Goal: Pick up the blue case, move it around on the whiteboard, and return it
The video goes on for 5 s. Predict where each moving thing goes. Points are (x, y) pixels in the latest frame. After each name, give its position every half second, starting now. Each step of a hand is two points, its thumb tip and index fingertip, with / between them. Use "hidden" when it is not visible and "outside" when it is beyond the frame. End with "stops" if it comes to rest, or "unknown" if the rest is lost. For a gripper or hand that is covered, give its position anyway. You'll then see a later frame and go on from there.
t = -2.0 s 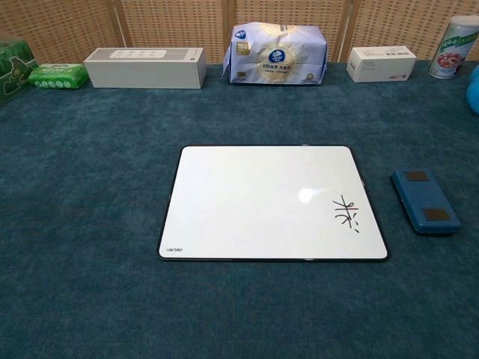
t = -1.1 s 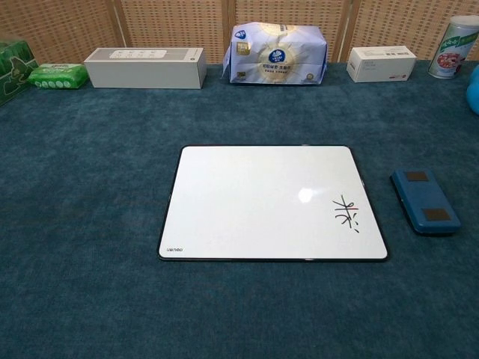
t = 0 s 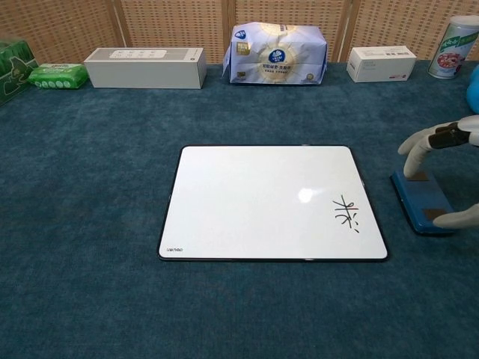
blue case (board eraser): (425, 201) (425, 201) (426, 201) (432, 202) (441, 199) (442, 198) (442, 198) (442, 198) (443, 199) (444, 200) (430, 192)
robot hand: (435, 222)/(408, 176) (400, 214)/(388, 179) (391, 210)/(386, 181) (411, 206)/(409, 180) (444, 201)/(445, 178) (445, 195)/(429, 157) (460, 217)/(428, 170) (463, 217)/(431, 173) (464, 216)/(438, 178) (463, 216)/(439, 180) (447, 209)/(427, 172)

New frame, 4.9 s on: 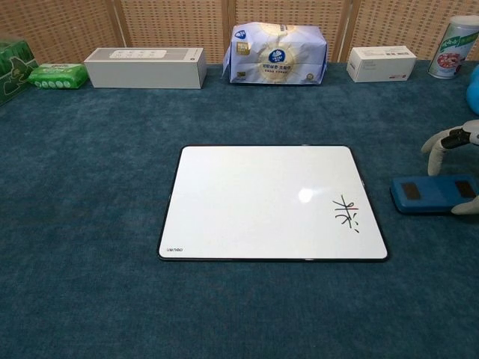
blue case (board eraser): (436, 194) (414, 186) (337, 197) (326, 200) (321, 203) (337, 215) (338, 216) (328, 209) (328, 211) (341, 226) (335, 212)
black-framed whiteboard: (270, 203) (270, 203) (270, 203) (270, 203) (270, 203) (270, 203) (270, 203) (270, 203) (271, 204) (275, 214) (275, 214)
robot hand: (453, 211)/(433, 175) (432, 204)/(410, 165) (358, 215)/(335, 174) (345, 217)/(323, 178) (339, 219)/(317, 182) (355, 231)/(333, 193) (355, 233)/(333, 195) (346, 224)/(323, 188) (346, 227)/(324, 190) (361, 242)/(335, 204) (355, 227)/(329, 191)

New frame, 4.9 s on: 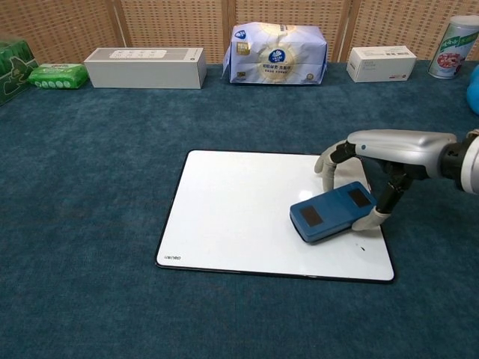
blue case (board eraser): (334, 212) (341, 212) (354, 213) (361, 212) (349, 204) (357, 213) (369, 214) (364, 196) (364, 215) (349, 227) (339, 224)
robot hand: (353, 227)/(328, 191) (360, 227)/(335, 190) (373, 228)/(349, 191) (380, 228)/(356, 191) (367, 219)/(344, 183) (376, 228)/(353, 191) (387, 230)/(364, 192) (382, 210)/(360, 176) (383, 231)/(358, 194) (369, 242)/(342, 205) (358, 239)/(333, 202)

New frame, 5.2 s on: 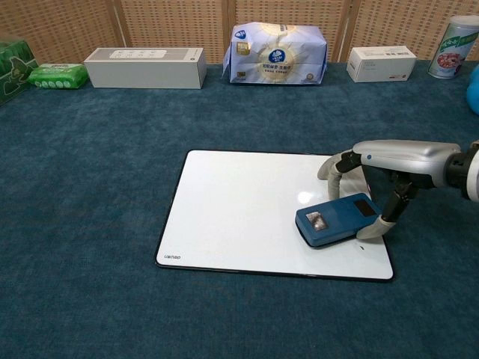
blue case (board eraser): (339, 220) (339, 215) (350, 225) (340, 212) (338, 212) (355, 223) (354, 221) (347, 201) (360, 214) (376, 244) (365, 235)
robot hand: (358, 236)/(334, 199) (358, 229)/(334, 193) (367, 242)/(344, 203) (356, 228)/(335, 190) (353, 230)/(334, 191) (370, 242)/(351, 200) (369, 239)/(350, 199) (362, 218)/(345, 180) (374, 233)/(356, 193) (392, 265)/(371, 221) (380, 255)/(361, 212)

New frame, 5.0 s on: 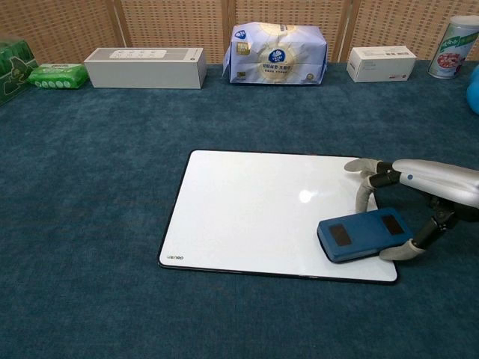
blue case (board eraser): (365, 235) (365, 224) (376, 247) (373, 248) (357, 212) (366, 174) (389, 163) (429, 168) (434, 178) (425, 176) (427, 176)
black-framed whiteboard: (278, 215) (278, 215) (278, 215) (274, 214) (268, 209) stops
robot hand: (380, 255)/(361, 212) (379, 244)/(362, 202) (391, 269)/(373, 223) (388, 270)/(369, 225) (371, 231)/(355, 191) (380, 193)/(364, 154) (401, 183)/(386, 143) (441, 189)/(426, 148) (446, 198)/(432, 159) (436, 196)/(423, 158) (442, 192)/(425, 150)

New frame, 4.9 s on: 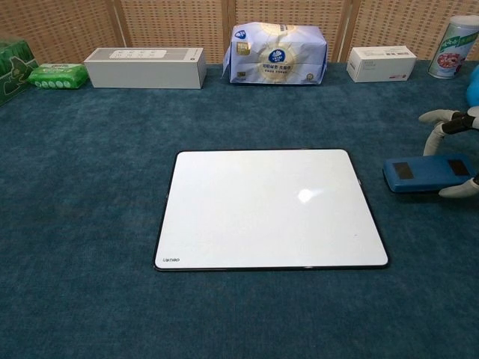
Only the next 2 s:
blue case (board eraser): (430, 174) (421, 182) stops
robot hand: (441, 193)/(428, 156) (452, 179)/(425, 124) (478, 146)/(460, 91) outside outside

